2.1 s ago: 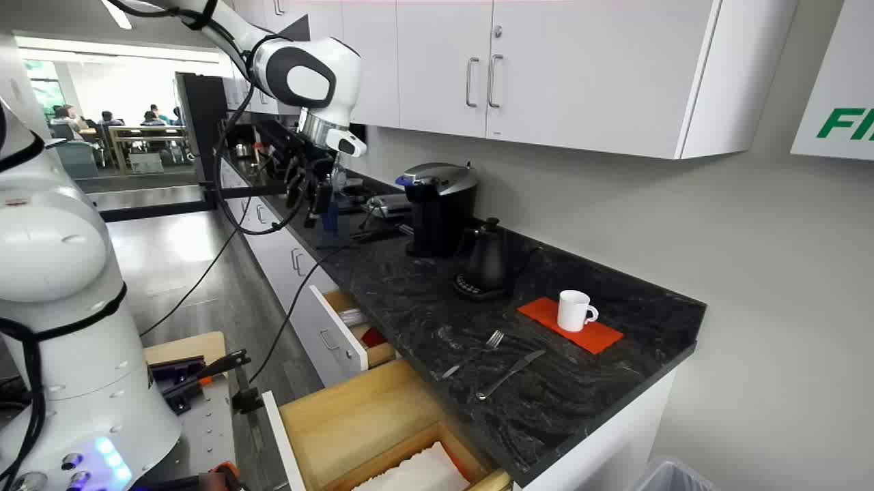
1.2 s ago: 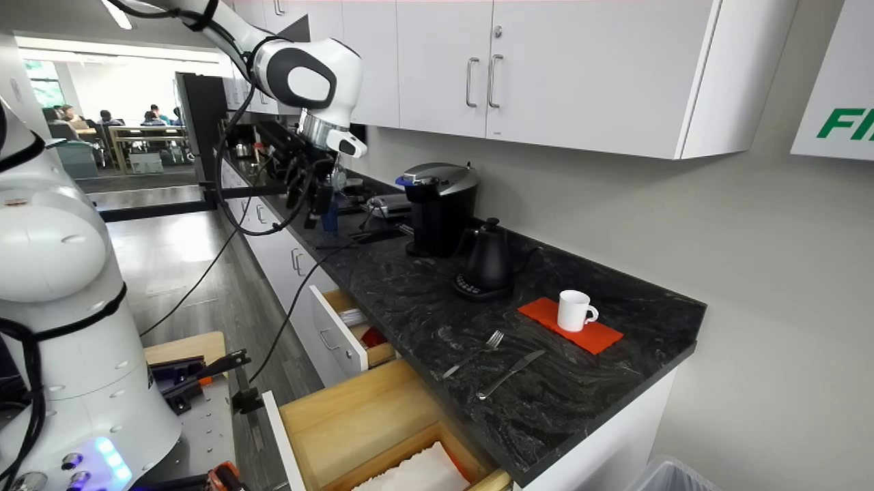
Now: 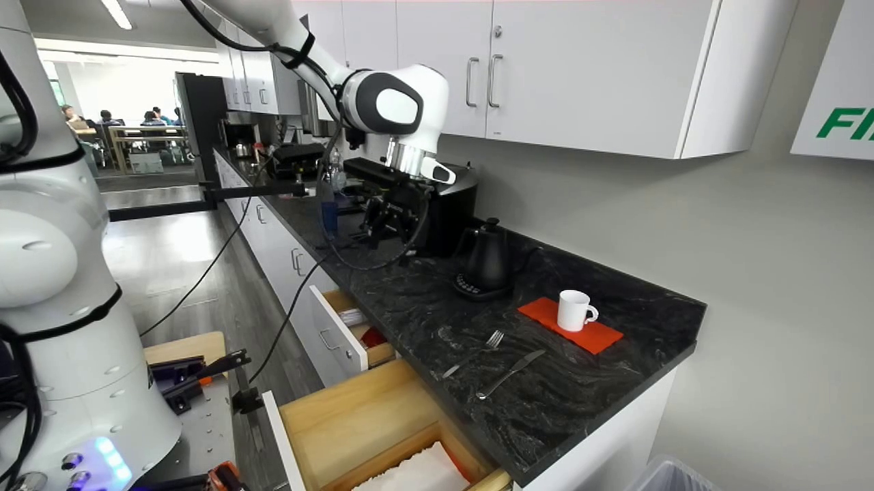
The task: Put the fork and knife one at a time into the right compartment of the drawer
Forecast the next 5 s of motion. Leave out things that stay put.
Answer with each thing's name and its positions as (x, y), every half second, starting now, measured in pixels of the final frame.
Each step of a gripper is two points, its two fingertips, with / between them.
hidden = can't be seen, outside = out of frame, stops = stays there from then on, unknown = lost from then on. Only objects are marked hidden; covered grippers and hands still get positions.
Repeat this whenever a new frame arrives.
gripper: (404, 266)/(375, 251) (427, 278)/(397, 262) (427, 278)/(398, 261) (444, 285)/(412, 269) (479, 316)/(444, 301) (485, 330)/(453, 314) (482, 342)/(452, 324) (491, 351)/(461, 335) (496, 358)/(465, 343) (500, 365)/(470, 350) (497, 358)/(481, 351)

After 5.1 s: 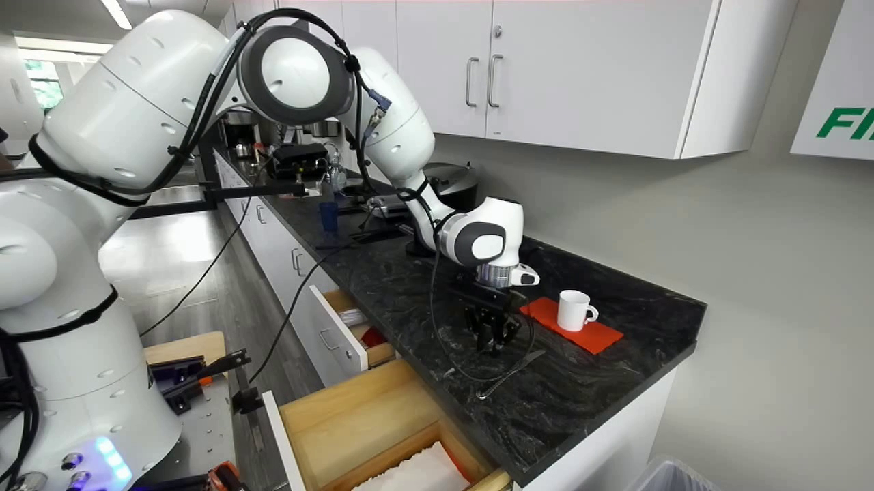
silver fork: (475, 355) (480, 353) (479, 346) (469, 328) (450, 322) (434, 333) (417, 344) (417, 369) (399, 406) (401, 441) (408, 483)
gripper: (496, 357)/(482, 351) (492, 353)/(488, 351) (489, 347)/(487, 346) (483, 326)/(482, 325) (457, 320)/(455, 319) (424, 330)/(422, 329) (423, 342)/(421, 341) (429, 368)/(428, 367) (414, 402)/(412, 400) (414, 435)/(412, 433) (416, 481)/(414, 479)

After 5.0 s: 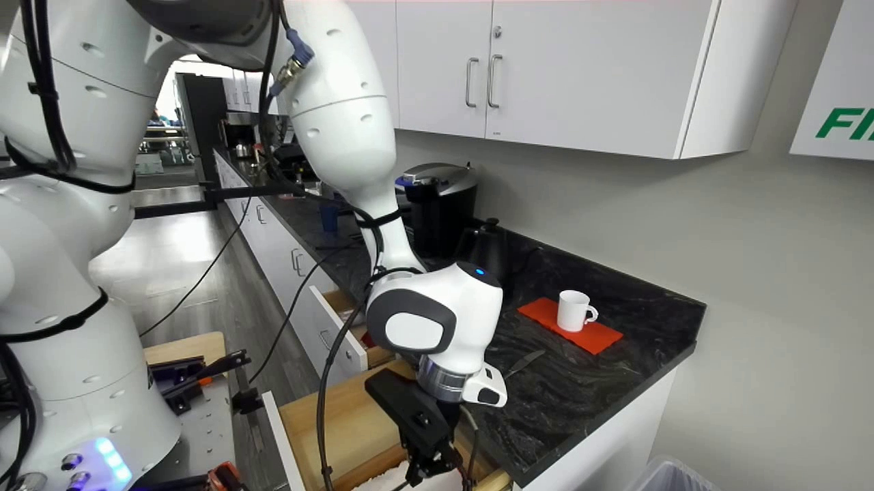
gripper: (416, 481)/(414, 479) outside (446, 490)/(443, 488) (444, 484)/(432, 470) (449, 427)/(425, 403) (448, 322)/(423, 308) (476, 314)/(449, 306) (480, 317)/(453, 309) (491, 326)/(463, 316) (508, 353)/(477, 336) (508, 371)/(477, 350)

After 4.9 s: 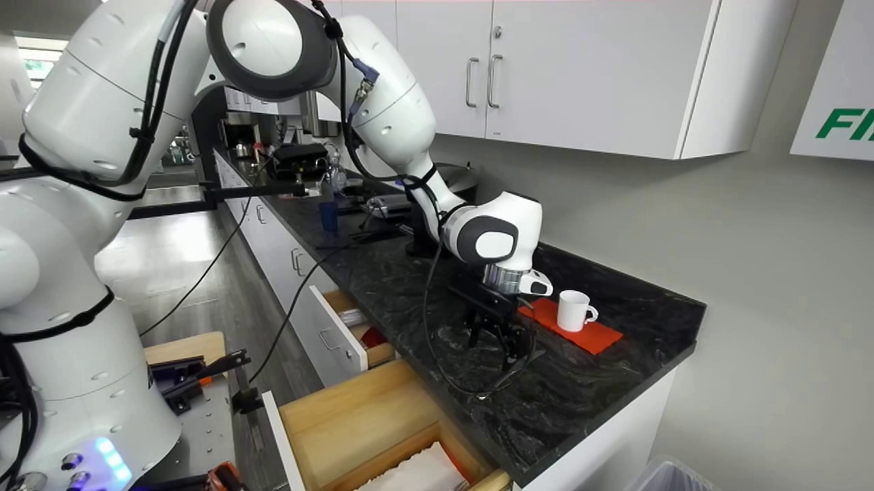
silver table knife: (511, 372) (511, 372) (511, 372) (511, 373) (514, 373) (520, 358) (526, 344) (506, 342) (478, 345) (450, 349) (427, 366)
gripper: (506, 370)/(475, 349) (518, 377)/(485, 356) (520, 390)/(486, 368) (518, 388)/(497, 375) (514, 383)/(508, 379) (517, 386)/(513, 383) (529, 356)/(524, 353) (515, 339)/(511, 336) (490, 341)/(486, 338) (447, 353)/(444, 350) (405, 372)/(403, 368)

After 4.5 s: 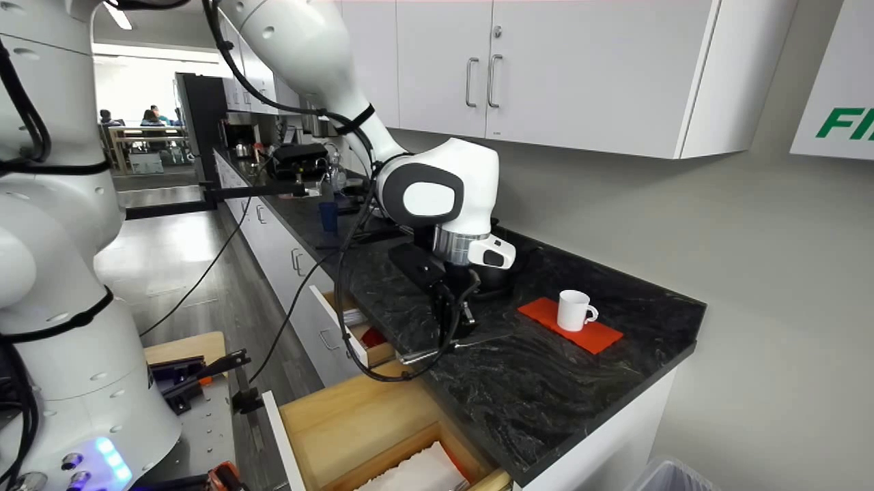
silver table knife: (452, 348) (429, 365) (406, 381) (384, 400) (385, 441) (393, 451) (402, 461) (403, 466) (407, 481) stops
gripper: (450, 353)/(446, 349) (408, 371)/(405, 367) (377, 393)/(375, 389) (378, 404)/(376, 399) (381, 448)/(378, 442) (398, 464)/(394, 459) (400, 468)/(396, 463) (399, 468)/(394, 462) (403, 466)/(386, 441) (434, 410)/(408, 376) (434, 402)/(410, 369)

